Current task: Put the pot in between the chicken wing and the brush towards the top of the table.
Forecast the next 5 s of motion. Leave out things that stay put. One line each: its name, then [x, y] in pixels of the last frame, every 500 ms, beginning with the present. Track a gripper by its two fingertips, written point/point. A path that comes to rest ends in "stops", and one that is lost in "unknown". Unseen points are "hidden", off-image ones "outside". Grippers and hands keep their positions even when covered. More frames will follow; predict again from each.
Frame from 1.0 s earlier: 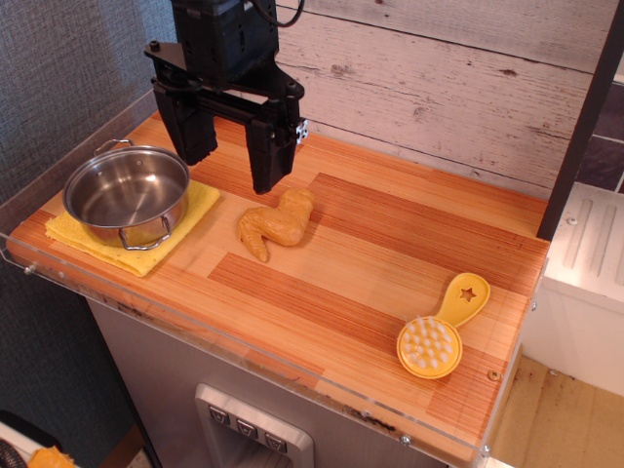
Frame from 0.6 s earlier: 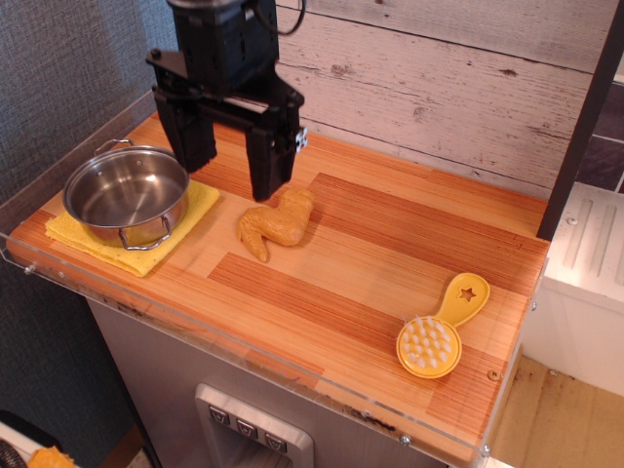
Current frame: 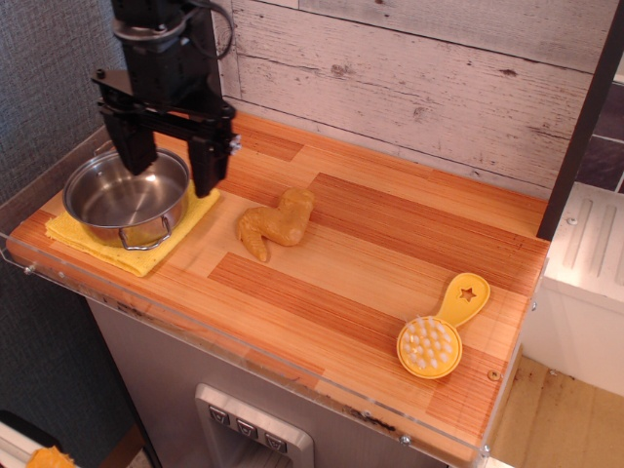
steel pot: [128, 196] [128, 196] [128, 196] [122, 198] [111, 206] [147, 181] [314, 154] [397, 179] [407, 205] [405, 211] [405, 211]
black robot gripper: [141, 170]/[205, 193] [135, 192]/[195, 213] [141, 203]/[187, 219] [161, 208]/[176, 216] [152, 208]/[167, 214] [184, 171]/[197, 176] [350, 157]/[364, 162] [435, 189]/[448, 195] [444, 223]/[456, 230] [402, 199]/[439, 214] [340, 140]/[411, 166]

